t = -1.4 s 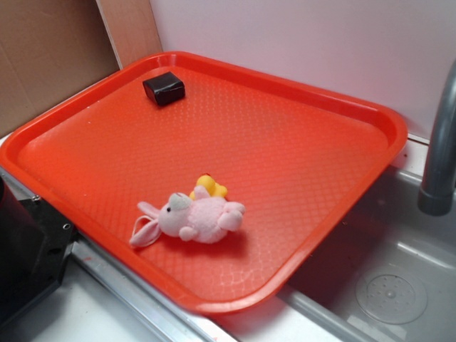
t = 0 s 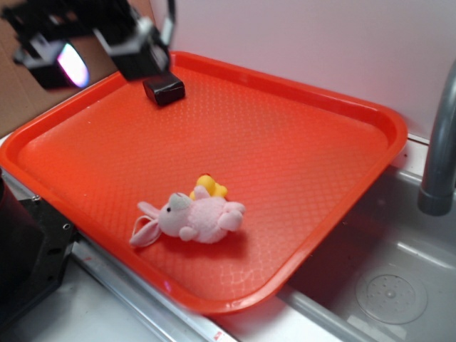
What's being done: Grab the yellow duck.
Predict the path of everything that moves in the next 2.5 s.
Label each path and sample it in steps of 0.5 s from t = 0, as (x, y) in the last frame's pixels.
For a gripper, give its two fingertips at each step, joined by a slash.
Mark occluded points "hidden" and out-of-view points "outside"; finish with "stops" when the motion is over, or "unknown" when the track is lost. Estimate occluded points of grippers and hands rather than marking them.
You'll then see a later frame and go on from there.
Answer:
yellow rubber duck: (208, 190) (207, 190) (200, 189) (181, 145) (155, 72) (133, 14)
robot's right gripper: (85, 85)/(150, 76) (149, 152)/(211, 154) (181, 190)/(231, 198) (190, 196)/(228, 203) (171, 113)/(205, 118) (119, 4)/(148, 5)

